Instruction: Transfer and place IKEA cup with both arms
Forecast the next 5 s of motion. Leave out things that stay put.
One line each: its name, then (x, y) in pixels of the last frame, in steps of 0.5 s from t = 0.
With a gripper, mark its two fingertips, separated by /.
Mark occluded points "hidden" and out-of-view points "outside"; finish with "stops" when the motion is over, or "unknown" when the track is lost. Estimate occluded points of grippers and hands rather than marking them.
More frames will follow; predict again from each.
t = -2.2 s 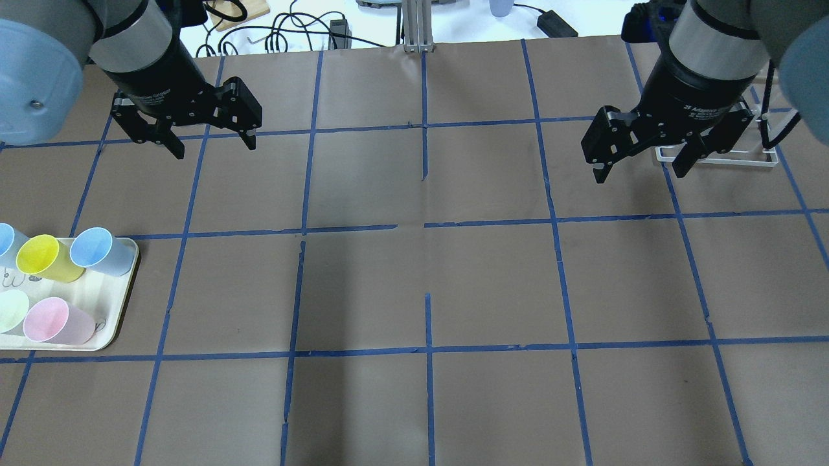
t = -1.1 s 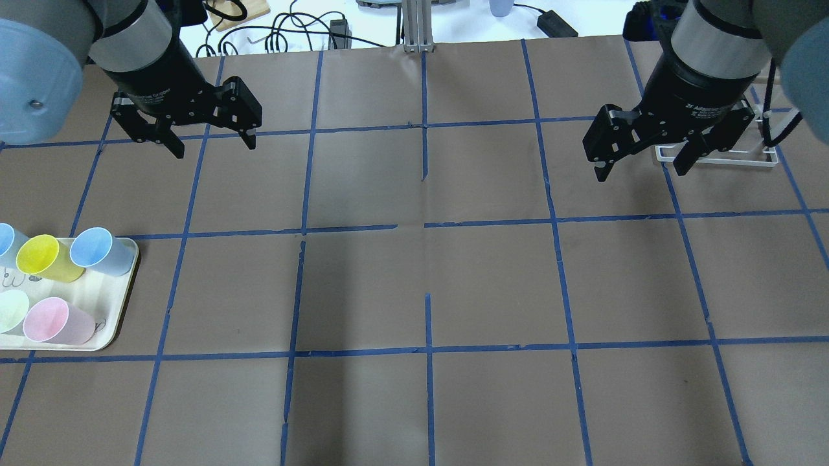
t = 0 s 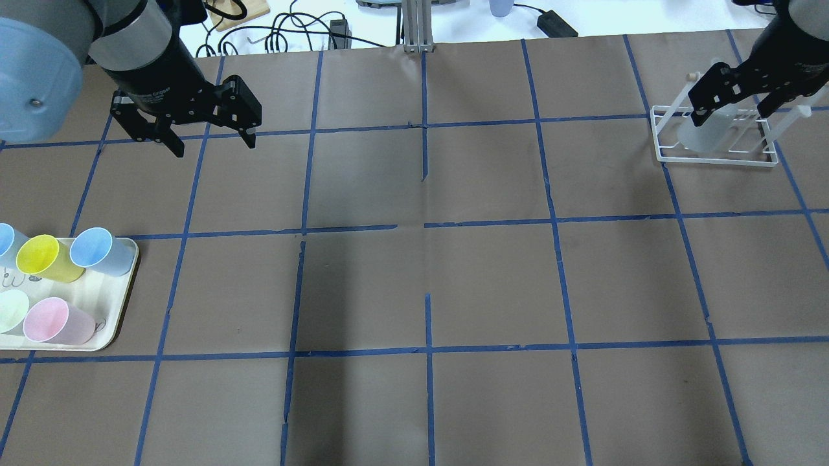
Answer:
robot's right gripper: (698, 120)/(760, 112) (709, 114)/(765, 105) (709, 108)/(763, 100) (702, 111)/(754, 106) (698, 114)/(749, 110) (696, 114)/(745, 111) (694, 117)/(740, 114) stops

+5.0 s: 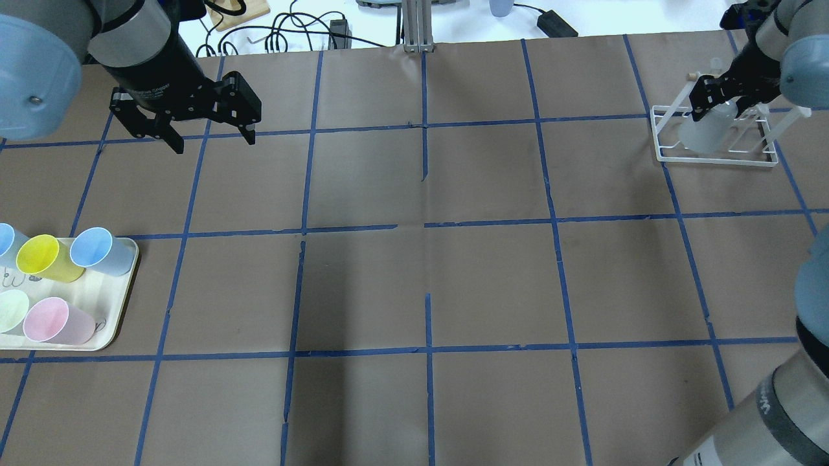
white plastic cup: (707, 127) (713, 123) (722, 117) (730, 110) (682, 93) (607, 72) (532, 52) (490, 61) (468, 76) (447, 89) (443, 93)
robot's left gripper: (182, 148)/(248, 139) (182, 149)/(248, 140) (185, 144)/(251, 134) (178, 148)/(242, 131) (180, 156)/(237, 134) (212, 161)/(245, 121) (265, 123)/(267, 65) (308, 82)/(295, 24) (364, 101)/(359, 46) (402, 119)/(402, 59) (400, 101)/(401, 36)
robot's right gripper: (699, 115)/(734, 113) (704, 112)/(740, 109) (719, 103)/(758, 99) (735, 95)/(778, 90) (649, 89)/(683, 96) (570, 43)/(589, 72) (522, 14)/(528, 56) (501, 37)/(502, 79) (479, 55)/(481, 97) (457, 66)/(460, 107) (454, 70)/(457, 111)

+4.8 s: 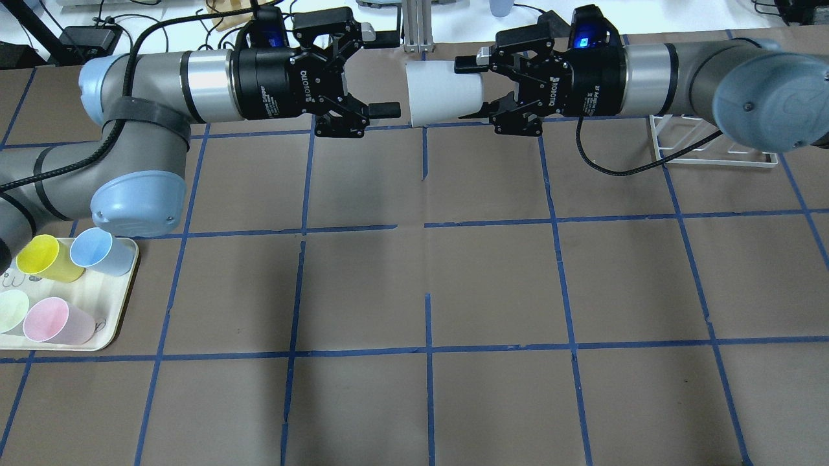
white plastic cup: (443, 92) (440, 97) (430, 105) (428, 105) (423, 103) (416, 100) (399, 99) (368, 101) (320, 144) (235, 186) (107, 203)
robot's left gripper: (401, 106)/(401, 43) (403, 97)/(405, 38) (414, 90)/(416, 53) (417, 80)/(418, 73) (415, 78)/(416, 74) (413, 74)/(413, 72) (394, 74)/(395, 71) (367, 73)/(368, 71) (327, 119)/(329, 118) (256, 170)/(258, 170) (132, 193)/(135, 193)
robot's right gripper: (454, 69)/(458, 109) (451, 75)/(454, 116) (440, 82)/(445, 122) (440, 82)/(445, 122) (445, 74)/(451, 127) (465, 63)/(471, 124) (514, 57)/(528, 119) (558, 105)/(600, 150) (601, 156)/(669, 177) (600, 177)/(675, 186) (597, 170)/(671, 177)

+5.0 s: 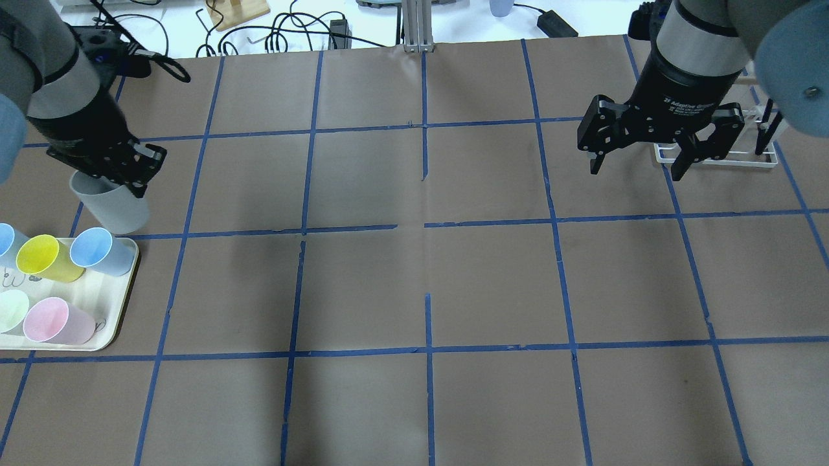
white plastic cup: (110, 202) (22, 222) hidden hidden hidden hidden hidden hidden hidden hidden hidden
robot's left gripper: (136, 192)/(139, 192) (30, 215)/(33, 216) outside outside outside outside outside outside outside outside/(16, 226) (74, 187)/(129, 193)
robot's right gripper: (597, 170)/(671, 176) (583, 180)/(655, 188) (582, 180)/(653, 189) (593, 180)/(666, 188) stops

